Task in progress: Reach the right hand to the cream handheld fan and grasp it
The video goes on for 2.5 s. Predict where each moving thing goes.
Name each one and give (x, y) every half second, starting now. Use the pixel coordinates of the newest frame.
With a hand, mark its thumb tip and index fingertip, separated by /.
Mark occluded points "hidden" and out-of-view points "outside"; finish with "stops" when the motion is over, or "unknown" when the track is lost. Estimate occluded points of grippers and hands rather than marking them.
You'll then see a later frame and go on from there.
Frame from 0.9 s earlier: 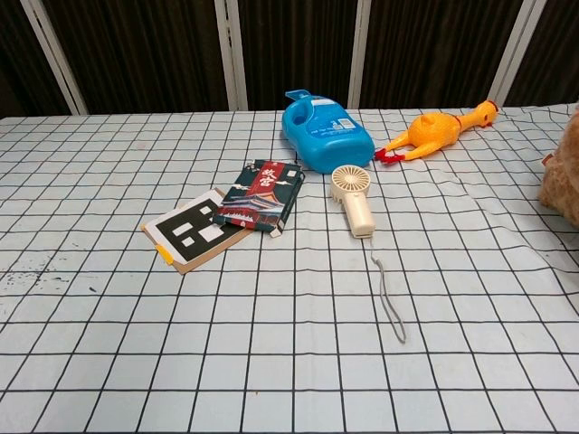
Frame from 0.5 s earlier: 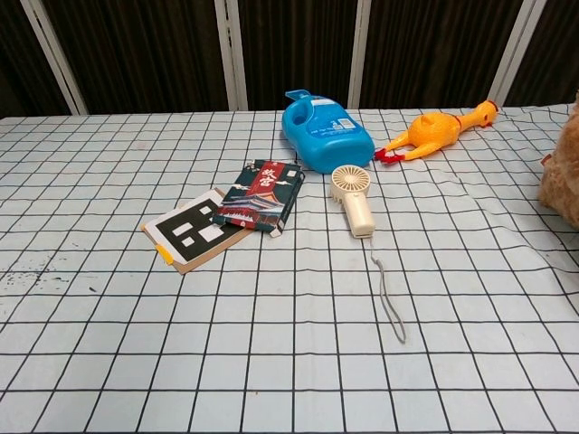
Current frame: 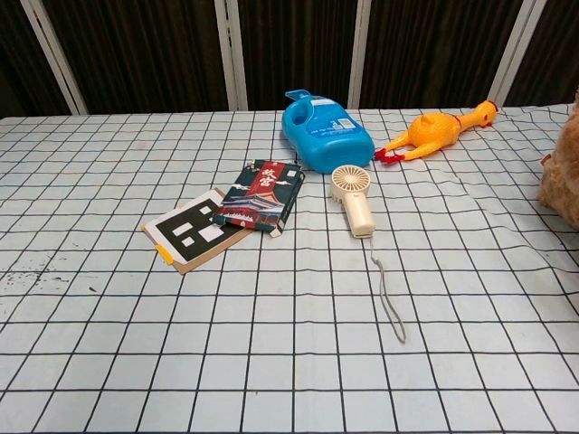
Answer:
five-fingered robot hand: outside (452, 197)/(407, 162) (397, 215)/(363, 185) (390, 221)/(358, 189) (387, 231)/(356, 196) (383, 231)/(353, 196)

